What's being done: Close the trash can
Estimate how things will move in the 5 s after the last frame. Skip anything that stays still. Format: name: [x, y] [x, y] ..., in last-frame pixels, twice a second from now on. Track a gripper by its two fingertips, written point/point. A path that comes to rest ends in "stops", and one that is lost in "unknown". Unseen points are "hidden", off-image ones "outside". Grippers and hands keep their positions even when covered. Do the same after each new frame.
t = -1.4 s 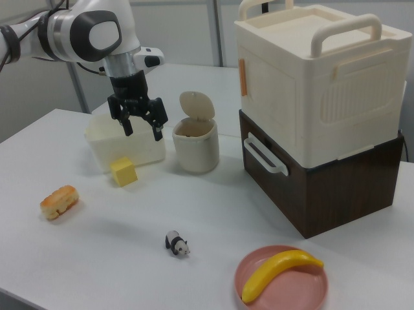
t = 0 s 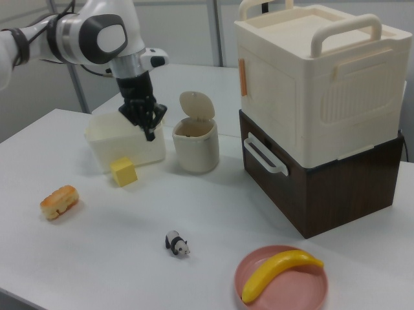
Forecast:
black robot gripper: [149, 140]/[152, 139] [177, 102]/[179, 100] [187, 86]/[189, 85] [191, 83]/[193, 81] [188, 92]/[191, 91] [186, 102]/[189, 100] [186, 127]/[188, 126] [181, 132]/[184, 131] [176, 136]/[180, 135] [158, 134]/[169, 134] [139, 131]/[158, 133]

